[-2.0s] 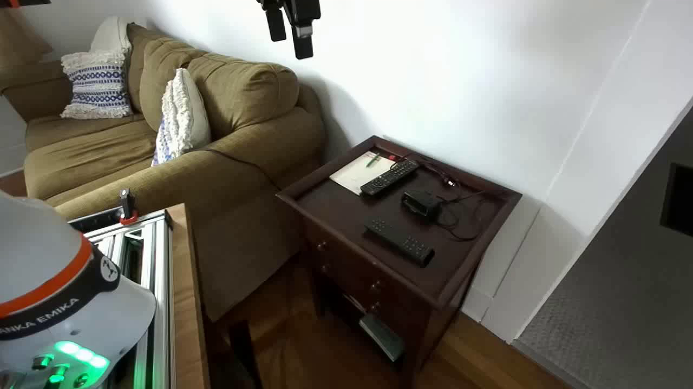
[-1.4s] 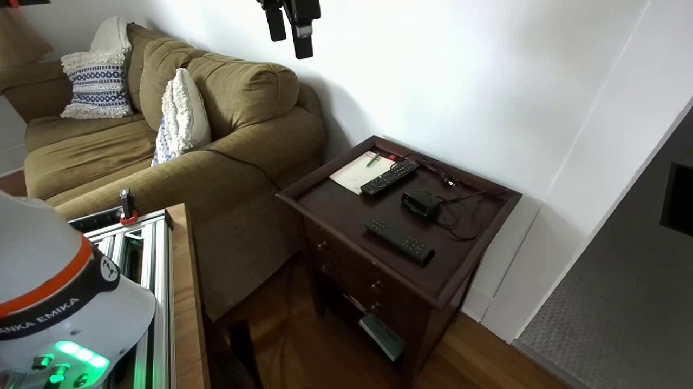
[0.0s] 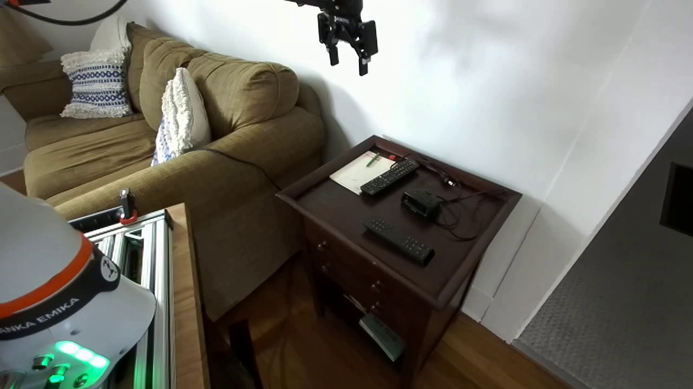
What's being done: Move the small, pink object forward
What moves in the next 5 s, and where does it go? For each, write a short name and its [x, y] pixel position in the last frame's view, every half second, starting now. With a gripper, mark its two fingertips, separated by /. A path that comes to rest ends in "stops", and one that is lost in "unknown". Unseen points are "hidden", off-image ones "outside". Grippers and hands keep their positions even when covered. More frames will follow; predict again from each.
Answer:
gripper: [364, 75]/[337, 66] [379, 94]/[355, 85] [382, 105]/[358, 98] [383, 103]/[358, 96] [383, 104]/[359, 96] [396, 127]/[373, 118] [398, 139]/[376, 130] [399, 143]/[379, 133] [401, 151]/[381, 140] [403, 156]/[386, 147] [398, 155]/[388, 149]

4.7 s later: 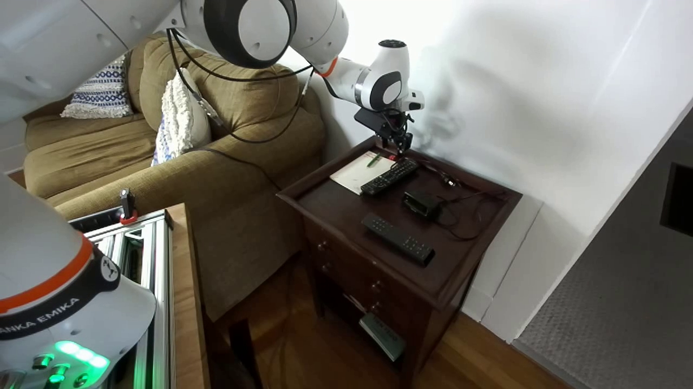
small pink object: [392, 158] [392, 158] [392, 158] [392, 156] [396, 149] [390, 148] [375, 151] [364, 150] [359, 143] [346, 160] [318, 199]
gripper: [401, 156]/[387, 148] [400, 157]/[390, 151] [400, 162]/[389, 155] [396, 161]/[391, 157] [403, 151]/[398, 148] [396, 151]/[391, 148] [381, 156]/[377, 153] [368, 157]/[365, 154] [364, 146]/[362, 143] [363, 144]/[359, 139] [369, 141]/[359, 130]

